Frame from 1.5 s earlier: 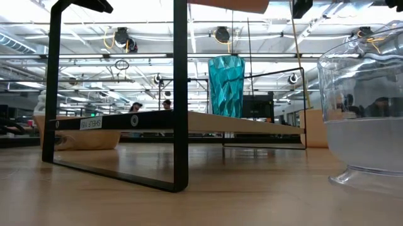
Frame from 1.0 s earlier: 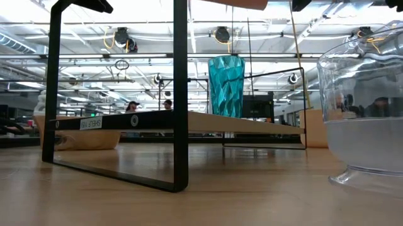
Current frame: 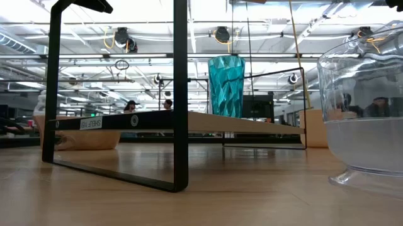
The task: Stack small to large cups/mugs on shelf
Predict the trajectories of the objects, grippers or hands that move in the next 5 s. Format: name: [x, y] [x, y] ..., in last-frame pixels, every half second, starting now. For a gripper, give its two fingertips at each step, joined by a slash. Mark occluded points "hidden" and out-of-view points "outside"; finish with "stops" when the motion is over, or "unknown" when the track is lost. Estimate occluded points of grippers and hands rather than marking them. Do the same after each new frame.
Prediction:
tall pink tumbler: [241, 0] [228, 0] [215, 0] [213, 1] [226, 2] [240, 12] [254, 34] [269, 57] [273, 69] [275, 79] [278, 89]
robot's right gripper: outside outside outside outside outside outside outside [268, 32]/[268, 32] [265, 46]/[265, 46] [264, 53]/[264, 53] [273, 66]/[274, 67]

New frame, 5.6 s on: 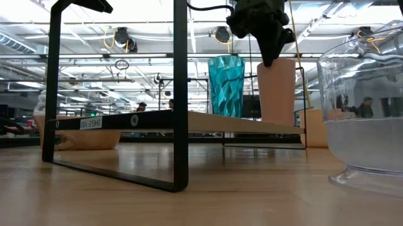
robot's right gripper: [268, 68]/[270, 69] [261, 68]/[263, 70] [256, 69]/[259, 71] [255, 63]/[258, 64] [252, 35]/[255, 38] [256, 12]/[259, 16] outside [320, 9]/[322, 11] [349, 62]/[353, 62] [348, 81]/[351, 81] [354, 66]/[358, 68]

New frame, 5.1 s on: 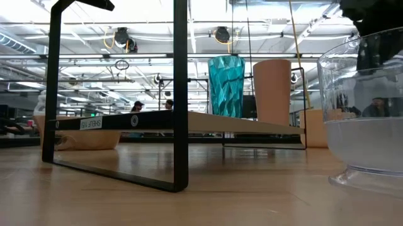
peach mug with handle: [317, 129] [317, 129] [317, 129] [317, 129] [316, 129] [315, 129] [314, 124] [309, 109] [296, 75] [271, 33] [252, 9]
robot's right gripper: [357, 68]/[364, 70] [355, 96]/[372, 94] [342, 108]/[357, 105] [339, 119]/[353, 114] [336, 119]/[342, 117] [337, 121]/[339, 120] [336, 118]/[338, 118] [330, 106]/[332, 107] [309, 69]/[311, 69] [286, 35]/[288, 36] outside

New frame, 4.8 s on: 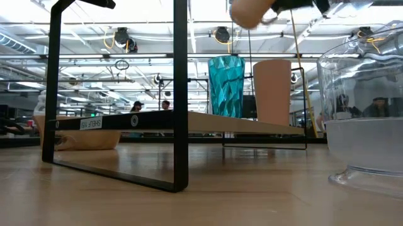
peach mug with handle: [252, 9] hidden [244, 0] hidden hidden hidden hidden hidden [202, 1] [197, 11] [201, 30]
robot's left gripper: [116, 7]/[108, 6] [116, 7]/[108, 5] [116, 7]/[108, 5] [116, 7]/[108, 5] [116, 7]/[108, 4] [118, 3]/[110, 1] [118, 3]/[110, 0] outside outside outside outside
robot's right gripper: [269, 7]/[270, 9] outside outside outside outside outside outside outside outside [224, 9]/[226, 13] [231, 40]/[233, 43]

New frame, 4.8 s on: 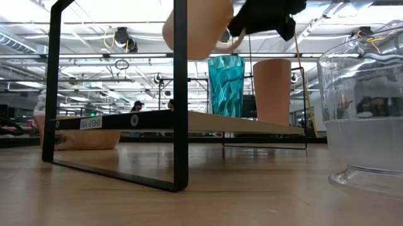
peach mug with handle: [200, 24] [205, 41] [207, 44] [209, 48] [209, 47] [201, 31] [188, 4] [186, 4] [193, 27] [201, 65] [204, 82]
robot's left gripper: outside outside [206, 32]/[188, 34] [194, 35]/[193, 35] [192, 35]/[191, 35] [186, 24]/[185, 24] outside outside [177, 13]/[176, 13] [187, 52]/[186, 51] [191, 71]/[190, 71]
robot's right gripper: [229, 33]/[230, 36] [237, 49]/[238, 51] [239, 50]/[239, 52] [236, 44]/[235, 47] [227, 24]/[228, 38] outside/[243, 14] outside outside/[289, 5] outside outside outside

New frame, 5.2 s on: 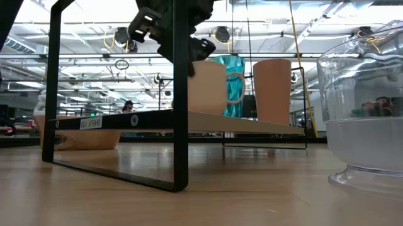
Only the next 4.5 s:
peach mug with handle: [205, 89] [207, 97] [204, 99] stops
robot's left gripper: [193, 76]/[192, 76] [195, 87]/[193, 87] [192, 89]/[188, 88] [192, 88]/[184, 86] [189, 82]/[180, 79] [185, 39]/[177, 36] outside outside outside outside

